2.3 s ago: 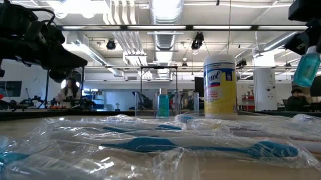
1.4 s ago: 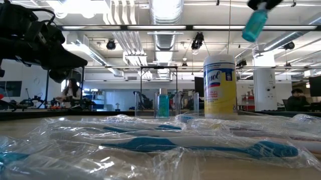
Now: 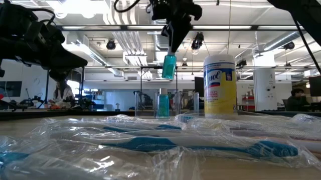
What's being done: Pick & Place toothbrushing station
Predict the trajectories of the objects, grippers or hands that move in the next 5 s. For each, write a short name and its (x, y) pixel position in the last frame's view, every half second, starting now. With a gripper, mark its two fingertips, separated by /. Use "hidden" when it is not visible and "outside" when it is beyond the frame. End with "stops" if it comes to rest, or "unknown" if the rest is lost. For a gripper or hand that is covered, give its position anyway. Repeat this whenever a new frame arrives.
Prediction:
small blue mouthwash bottle: (170, 64) (166, 70) (164, 75) (167, 77) (168, 81) (166, 87) (168, 94) (168, 98) (168, 101) (168, 103) (167, 103)
robot's right gripper: (173, 52)/(171, 53) (167, 62)/(166, 63) (166, 63)/(166, 64) (168, 64)/(168, 65) (169, 68)/(170, 69) (168, 75)/(168, 76) (168, 81)/(169, 82) (169, 87)/(169, 87) (169, 87)/(169, 88) (169, 92)/(170, 92) (167, 92)/(168, 92)

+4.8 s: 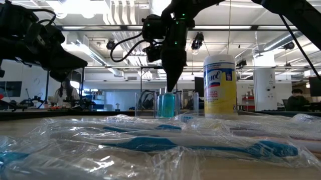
small blue mouthwash bottle: (168, 103) (165, 103) (162, 103) stops
robot's right gripper: (168, 92)/(169, 92) (165, 89)/(165, 90) (162, 91)/(163, 91) (162, 90)/(163, 91) (165, 79)/(166, 81) (167, 53)/(167, 57) (167, 6)/(168, 12) outside outside outside outside

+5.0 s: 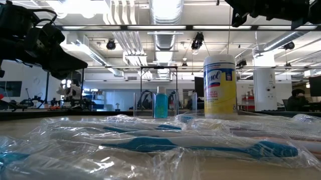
robot's left gripper: (83, 70)/(82, 69) (83, 70)/(82, 69) (81, 67)/(81, 66) (83, 64)/(82, 63) (83, 63)/(83, 62) (84, 59)/(83, 58) (83, 58)/(83, 57) (83, 59)/(82, 58) (83, 60)/(82, 59) stops
robot's right gripper: outside outside outside outside (258, 13)/(258, 13) (253, 15)/(253, 15) (259, 37)/(259, 37) (271, 35)/(269, 38) (304, 10)/(295, 25) outside outside

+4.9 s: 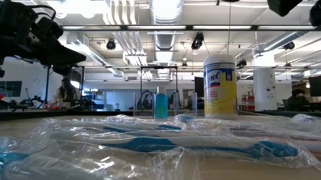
small blue mouthwash bottle: hidden hidden hidden hidden hidden hidden hidden hidden (286, 41) (225, 42) (195, 53)
robot's right gripper: outside outside outside outside outside outside outside outside (320, 22)/(318, 26) (220, 26)/(220, 28) (194, 39)/(195, 40)

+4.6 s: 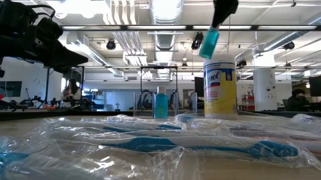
small blue mouthwash bottle: (210, 42) (192, 56) (175, 68) (171, 70) (175, 71) (177, 71) (177, 71) (176, 71) (175, 71) (173, 70) (169, 70)
robot's right gripper: (212, 27)/(213, 29) (192, 42)/(192, 44) (178, 56)/(178, 57) (171, 58)/(172, 58) (177, 59)/(178, 60) (178, 60)/(178, 60) (178, 60)/(178, 60) (177, 59)/(178, 60) (176, 59)/(177, 60) (175, 58)/(177, 59) (168, 57)/(171, 58)

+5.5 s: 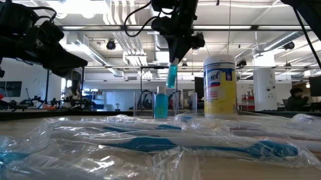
small blue mouthwash bottle: (161, 103) (166, 103) stops
small blue mouthwash bottle: (173, 74) (175, 81) (177, 84) (176, 85) (177, 89) (178, 92) (176, 94) (175, 102) stops
clear plastic organizer: (165, 105) (170, 105) stops
robot's right gripper: (172, 62)/(176, 64) (175, 71)/(178, 72) (176, 73)/(180, 73) (174, 73)/(178, 74) (177, 79)/(181, 80) (175, 80)/(179, 81) (174, 83)/(179, 84) (172, 83)/(179, 84) (166, 69)/(170, 69) (170, 58)/(170, 58) (173, 82)/(173, 82)

